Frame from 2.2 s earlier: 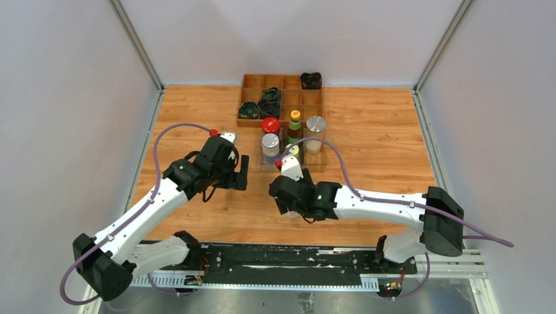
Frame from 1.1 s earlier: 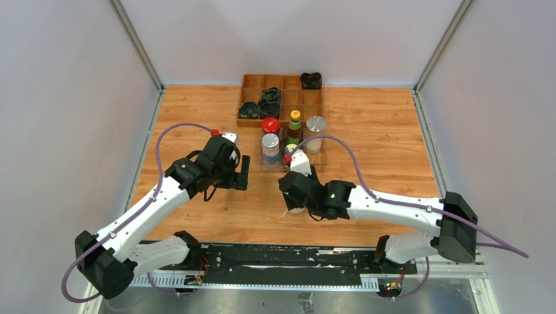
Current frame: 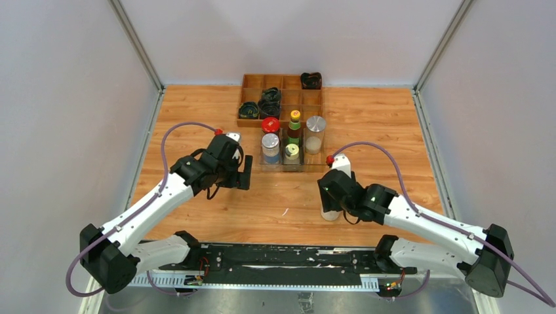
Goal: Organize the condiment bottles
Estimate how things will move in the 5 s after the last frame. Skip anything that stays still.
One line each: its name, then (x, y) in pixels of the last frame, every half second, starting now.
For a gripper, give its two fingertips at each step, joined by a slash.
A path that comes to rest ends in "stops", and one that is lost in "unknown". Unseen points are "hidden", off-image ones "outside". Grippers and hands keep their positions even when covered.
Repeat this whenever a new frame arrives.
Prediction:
black-lidded white spice jar: (331, 211) (327, 216) (318, 203) (321, 184) (317, 167) (317, 149) (318, 143) (320, 145) (321, 147) (320, 149) (318, 150)
robot's right gripper: (324, 200)/(342, 195) (319, 206)/(337, 200) (310, 193)/(328, 186) (312, 175)/(330, 169) (310, 160)/(328, 154) (309, 137)/(328, 131) (312, 124)/(331, 118) (316, 125)/(335, 119) (315, 135)/(332, 130) (314, 139)/(331, 134) (312, 138)/(330, 133)

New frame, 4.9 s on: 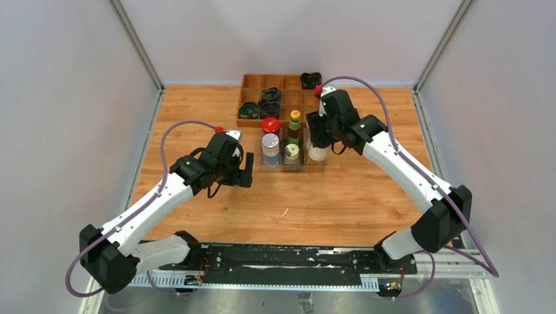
robot's right gripper: (313, 138)/(330, 133) (310, 143)/(327, 137) (309, 146)/(326, 140) (308, 143)/(324, 137) (307, 142)/(323, 136) (306, 141)/(322, 135) (306, 141)/(322, 135) (306, 138)/(322, 132) (306, 143)/(322, 136) (306, 148)/(322, 142) (306, 152)/(322, 146)

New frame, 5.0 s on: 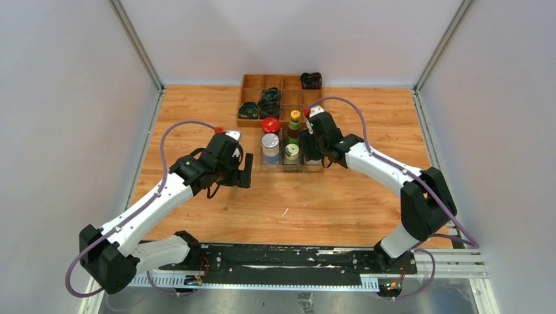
robot's left gripper: (224, 176)/(250, 180) (224, 177)/(250, 180) (223, 177)/(249, 181) (227, 176)/(252, 179) (229, 164)/(254, 166) (229, 136)/(252, 133) (242, 136)/(262, 133) (249, 130)/(268, 125) (253, 132)/(270, 126) (252, 135)/(270, 129) (251, 139)/(268, 134)
robot's right gripper: (306, 152)/(322, 147) (306, 154)/(322, 148) (304, 156)/(320, 151) (305, 159)/(323, 152) (308, 150)/(331, 142) (347, 125)/(359, 128) (337, 132)/(348, 136) (331, 130)/(340, 134) (325, 124)/(332, 128) (313, 131)/(321, 134) (313, 135)/(321, 138)

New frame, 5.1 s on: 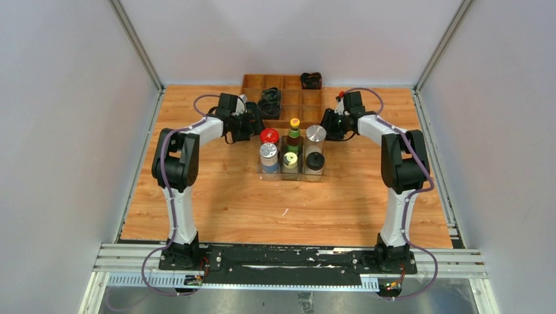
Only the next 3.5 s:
robot's left gripper: (250, 139)/(268, 134) (244, 136)/(263, 130) (231, 119)/(253, 115) (233, 148)/(255, 148) (228, 169)/(250, 170) (233, 183)/(254, 184) (232, 179)/(255, 180) (232, 178)/(255, 179)
robot's right gripper: (314, 136)/(322, 139) (318, 132)/(330, 137) (339, 107)/(353, 113) (336, 144)/(352, 147) (338, 168)/(354, 167) (341, 181)/(358, 179) (330, 177)/(347, 176) (327, 176)/(344, 174)

